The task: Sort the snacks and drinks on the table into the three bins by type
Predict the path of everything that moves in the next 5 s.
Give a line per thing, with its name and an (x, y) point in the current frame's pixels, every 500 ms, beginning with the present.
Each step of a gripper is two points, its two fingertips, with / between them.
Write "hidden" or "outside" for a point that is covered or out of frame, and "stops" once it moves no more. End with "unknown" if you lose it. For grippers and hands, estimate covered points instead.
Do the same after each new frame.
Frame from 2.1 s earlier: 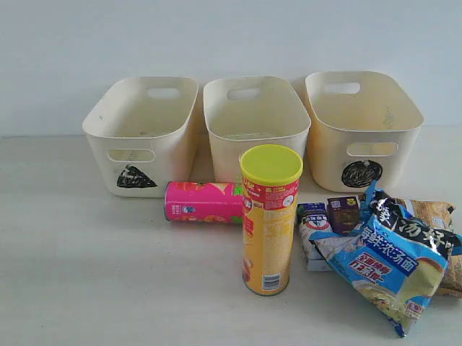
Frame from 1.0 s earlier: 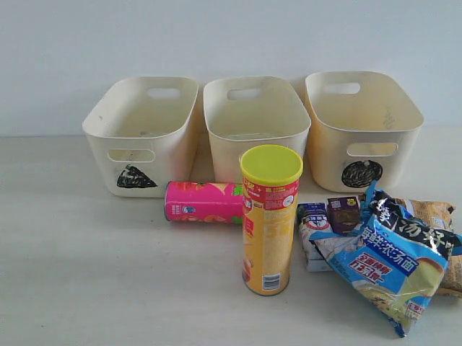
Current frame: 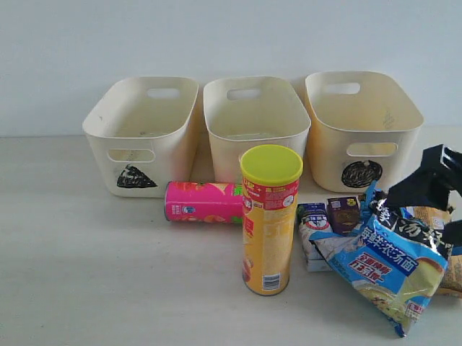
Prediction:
blue noodle packet: (390, 258) (384, 258) (379, 258) (377, 233) (378, 195) (408, 104) (426, 25) (399, 52) (379, 101) (371, 126) (371, 126)
white and blue milk carton: (316, 236) (315, 236) (314, 236) (312, 235) (309, 235) stops
robot's right gripper: (390, 197)/(438, 230) (397, 246)/(437, 293) (377, 243)/(413, 288) (371, 249)/(382, 268) (370, 221)/(376, 232) (427, 97)/(437, 104) outside (391, 52)/(401, 54) (359, 83)/(398, 90) (395, 30)/(431, 36) outside

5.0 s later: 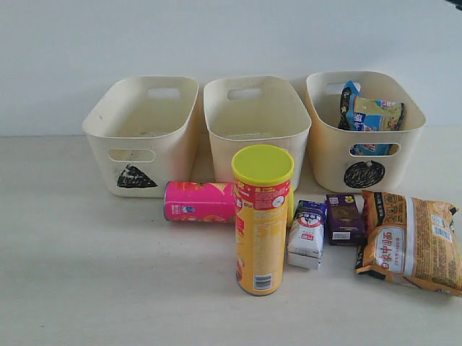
orange noodle packet: (410, 242) (410, 242) (410, 242) (409, 242) (406, 241) (399, 237) (389, 230) (378, 222) (398, 207) (414, 187) (418, 122)
pink chip can: (229, 203) (229, 203) (229, 203) (229, 203) (228, 203) (223, 204) (212, 204) (201, 205) stops
white and blue milk carton: (307, 234) (307, 234) (307, 234) (307, 234) (307, 234) (304, 234) (298, 233) (292, 233) stops
purple drink carton: (344, 219) (344, 219) (344, 219) (344, 219) (342, 219) (337, 218) (326, 214) (315, 210) stops
robot's right gripper: outside outside (443, 73)/(443, 73) outside (460, 216)/outside (399, 214)/(422, 255) (371, 221)/(401, 244) (382, 223)/(405, 237) (412, 213)/(427, 217) (430, 190)/(446, 193) outside

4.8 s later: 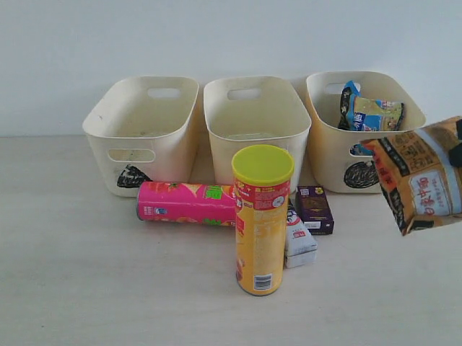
orange noodle packet: (423, 175) (410, 42) (389, 70) (355, 125) (348, 135) stops
robot's right gripper: (450, 158)/outside outside (388, 67)/(403, 65) (373, 66)/(418, 61) (400, 75)/(401, 75) (461, 85)/(461, 86) outside outside outside outside outside

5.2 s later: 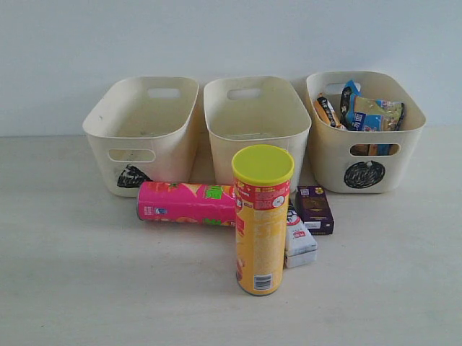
yellow chip can: (261, 220) (261, 220) (261, 220) (261, 220) (261, 220) (261, 220) (262, 220) (267, 222) (266, 210) (250, 145) (172, 44)
robot's left gripper: outside outside outside outside (60, 172)/(83, 222) (178, 127)/(224, 158) (239, 176)/(274, 214) (256, 203)/(284, 247) (265, 203)/(285, 233) (264, 150)/(288, 176) outside

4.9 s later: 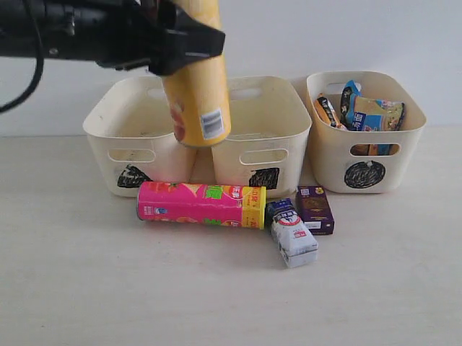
yellow chip can: (190, 52) (123, 21) (137, 51) (151, 76) (154, 94) (156, 110) (158, 127) stops
robot's left gripper: (180, 34)/(222, 46) outside/(149, 6) (119, 40)/(160, 48) (139, 67)/(175, 76) (149, 74)/(196, 75) (138, 32)/(153, 33) (144, 45)/(147, 45) (193, 92)/(195, 93) (220, 164)/(226, 189) (222, 187)/(226, 237) (219, 176)/(216, 226)

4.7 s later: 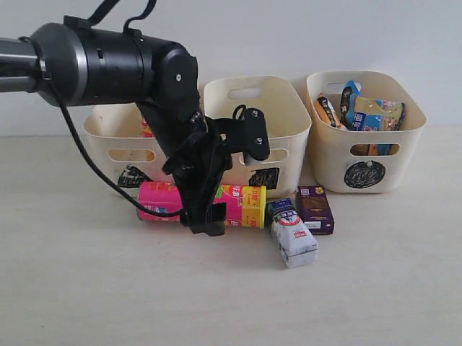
pink chip can: (201, 205) (201, 205) (200, 207) (196, 210) (190, 182) (150, 87) (116, 30) (126, 67) (132, 112) (137, 156) (137, 159)
robot's left gripper: (219, 182)/(220, 232) (221, 180)/(215, 229) (216, 182)/(210, 229) (203, 203)/(204, 239) (205, 185)/(215, 221) (159, 77)/(193, 99) (96, 13)/(136, 15) (119, 59)/(154, 62) (112, 54)/(162, 63) (86, 31)/(89, 31) outside

